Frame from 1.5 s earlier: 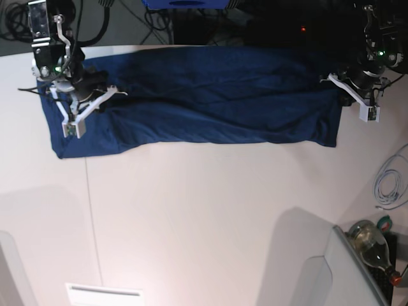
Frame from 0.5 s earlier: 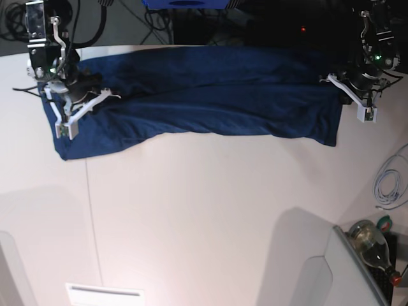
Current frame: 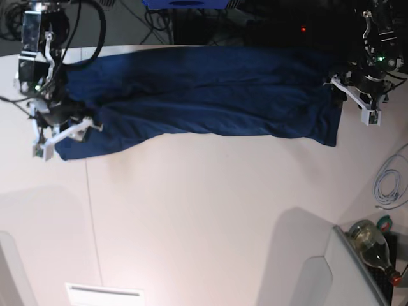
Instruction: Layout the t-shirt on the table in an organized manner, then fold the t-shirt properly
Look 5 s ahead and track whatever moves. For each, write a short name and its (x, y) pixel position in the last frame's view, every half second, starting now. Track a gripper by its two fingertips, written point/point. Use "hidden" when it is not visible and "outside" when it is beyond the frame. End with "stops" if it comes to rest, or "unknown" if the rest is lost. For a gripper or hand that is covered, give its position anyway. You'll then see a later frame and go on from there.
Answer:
navy blue t-shirt: (189, 98) (190, 99) (190, 101) (190, 102) (189, 105) (189, 113) (189, 113) (189, 113) (192, 113) (202, 113) (208, 113)
robot's left gripper: (357, 105)/(334, 105) (336, 106)/(336, 106) (333, 114)/(333, 114) (341, 125)/(341, 125) (323, 118)/(323, 118) (337, 137)/(337, 137) (352, 122)/(344, 121) (360, 107)/(333, 113) (328, 110)/(309, 114) (310, 112)/(308, 112) (347, 123)/(346, 123)
robot's right gripper: (83, 144)/(67, 138) (73, 160)/(73, 160) (52, 159)/(52, 159) (49, 171)/(49, 171) (55, 145)/(54, 145) (54, 151)/(54, 151) (52, 146)/(51, 146) (57, 139)/(57, 139) stops

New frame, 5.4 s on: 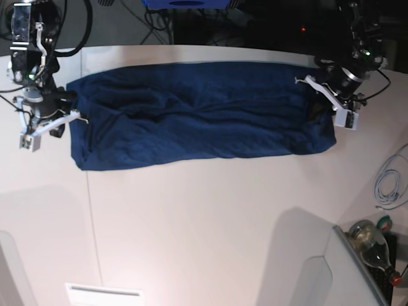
navy blue t-shirt: (200, 113) (181, 114) (178, 114) stops
robot's left gripper: (310, 119)/(308, 118) (240, 114)/(239, 113) (225, 118)/(223, 116) (218, 119)/(217, 118) (221, 121)/(213, 115) (209, 119)/(192, 103) (238, 111)/(238, 111) (208, 100)/(208, 100) (197, 101)/(197, 101) (273, 124)/(273, 124) (239, 134)/(239, 134)

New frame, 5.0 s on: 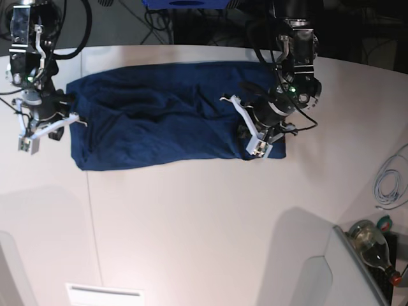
robot's left gripper: (239, 134)/(239, 134) (207, 167)/(207, 167) (311, 156)/(311, 156) (359, 96)/(359, 96) (361, 93)/(361, 93) (361, 93)/(361, 93) (361, 93)/(361, 93) (360, 93)/(360, 93) (358, 90)/(358, 90) (367, 93)/(367, 93) (367, 93)/(367, 93)
robot's right gripper: (56, 142)/(56, 142) (55, 142)/(55, 142) (135, 143)/(134, 144) (228, 136)/(212, 142) (227, 140)/(211, 146) (220, 138)/(217, 140) (214, 151)/(214, 151) (203, 167)/(198, 169) (205, 104)/(191, 109) (199, 86)/(185, 90) (204, 78)/(200, 79)

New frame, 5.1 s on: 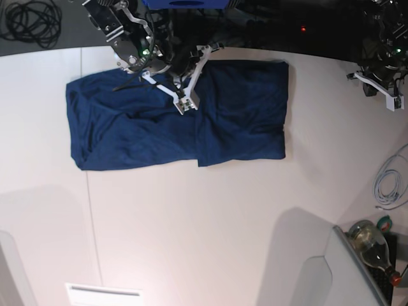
navy blue t-shirt: (177, 115) (177, 115) (177, 115) (177, 115) (179, 115) (181, 114) (179, 116) (183, 119) (192, 118) (200, 117) (201, 117)
robot's left gripper: (368, 93)/(367, 93) (367, 93)/(367, 93) (357, 100)/(357, 100) (316, 118)/(316, 118) (289, 125)/(289, 125) (263, 130)/(263, 130) (262, 131)/(262, 131) (245, 133)/(245, 133) (240, 134)/(240, 134) stops
robot's right gripper: (202, 78)/(202, 78) (198, 81)/(197, 81) (134, 128)/(109, 127) (75, 146)/(55, 135) (106, 126)/(85, 122) (122, 125)/(106, 123) (110, 129)/(108, 129) (117, 149)/(115, 149) (178, 138)/(175, 138) (205, 136)/(203, 136) (214, 125)/(211, 125)

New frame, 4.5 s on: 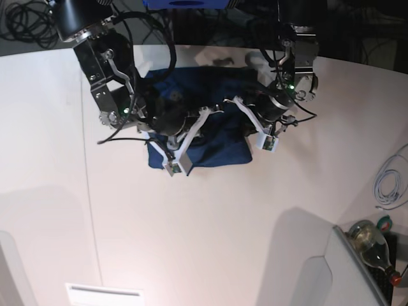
robot's left gripper: (240, 132)/(240, 132) (240, 132)/(240, 132) (270, 127)/(270, 127) (338, 102)/(338, 102) (364, 100)/(364, 100) stops
robot's right gripper: (205, 136)/(203, 136) (214, 125)/(211, 125) (215, 131)/(212, 132) (231, 139)/(213, 142) (178, 158)/(178, 158) (162, 143)/(162, 143) (187, 143)/(187, 143) (237, 169)/(236, 169) (172, 128)/(172, 128) (235, 93)/(235, 94) (230, 92)/(229, 93)

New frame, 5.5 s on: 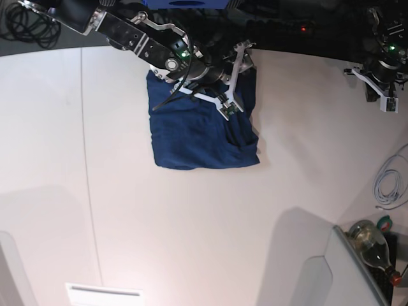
robot's left gripper: (370, 99)/(370, 99) (370, 96)/(370, 96) (369, 95)/(369, 95) (365, 96)/(365, 96) (366, 98)/(366, 98) (367, 99)/(367, 99) (322, 121)/(322, 121) (266, 128)/(237, 114) (250, 118)/(229, 110) (248, 117)/(233, 114) (235, 126)/(233, 125)
robot's right gripper: (246, 75)/(222, 88) (243, 81)/(242, 81) (259, 83)/(259, 83) (275, 93)/(255, 109) (164, 103)/(164, 103) (162, 70)/(162, 70) (124, 100)/(124, 100) (119, 98)/(119, 98) (114, 92)/(114, 92) (114, 94)/(114, 94) (113, 100)/(113, 100)

